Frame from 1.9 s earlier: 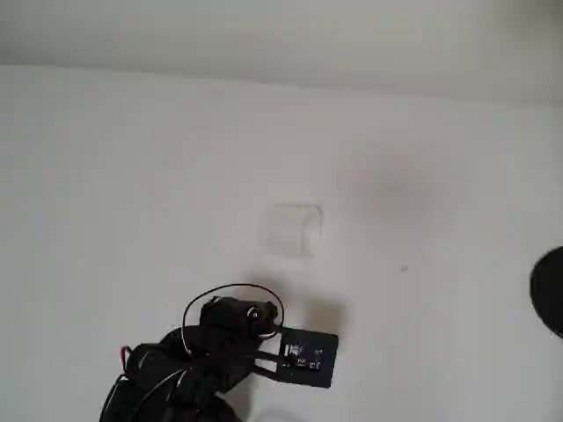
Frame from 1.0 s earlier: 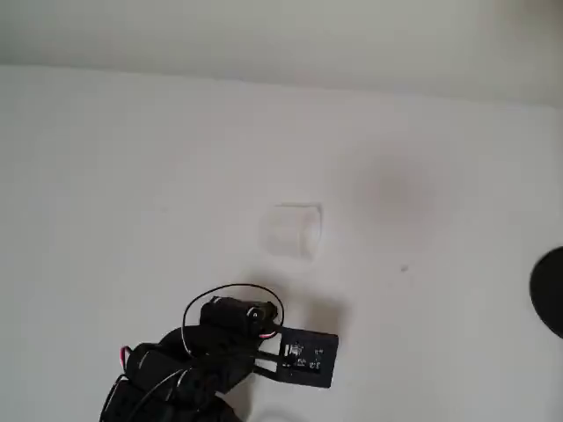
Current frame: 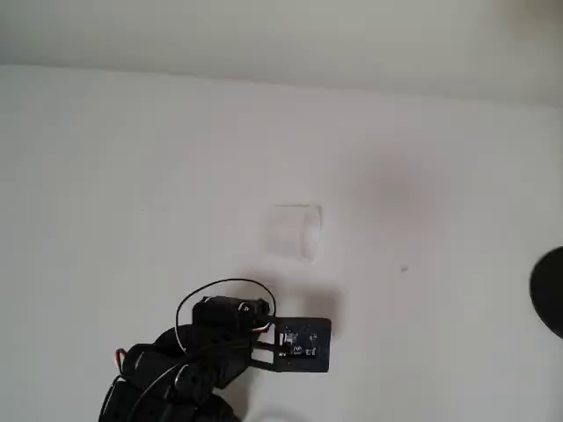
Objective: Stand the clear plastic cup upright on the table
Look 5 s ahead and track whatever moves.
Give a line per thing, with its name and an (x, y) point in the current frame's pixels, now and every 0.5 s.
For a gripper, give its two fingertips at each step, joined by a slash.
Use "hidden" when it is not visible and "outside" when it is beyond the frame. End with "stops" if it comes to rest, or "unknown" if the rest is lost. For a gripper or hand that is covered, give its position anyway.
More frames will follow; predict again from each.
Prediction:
clear plastic cup: (291, 231) (291, 231) (291, 231) (291, 230) (284, 194) (285, 183) (286, 208) (296, 229) stops
gripper: (269, 294)/(269, 294) (261, 277)/(257, 228) (269, 228)/(291, 153) (296, 248)/(315, 207) (293, 206)/(301, 162) (301, 112)/(266, 69) (315, 188)/(271, 170) (323, 239)/(249, 216) (334, 220)/(255, 175) (293, 232)/(267, 170) (288, 308)/(288, 307)

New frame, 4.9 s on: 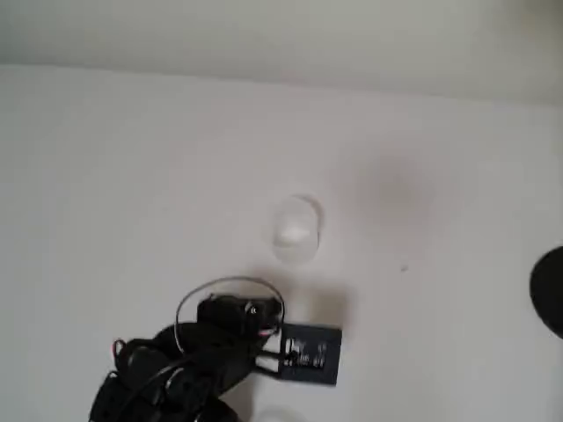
gripper: (285, 295)/(285, 292) (291, 316)/(291, 316) stops

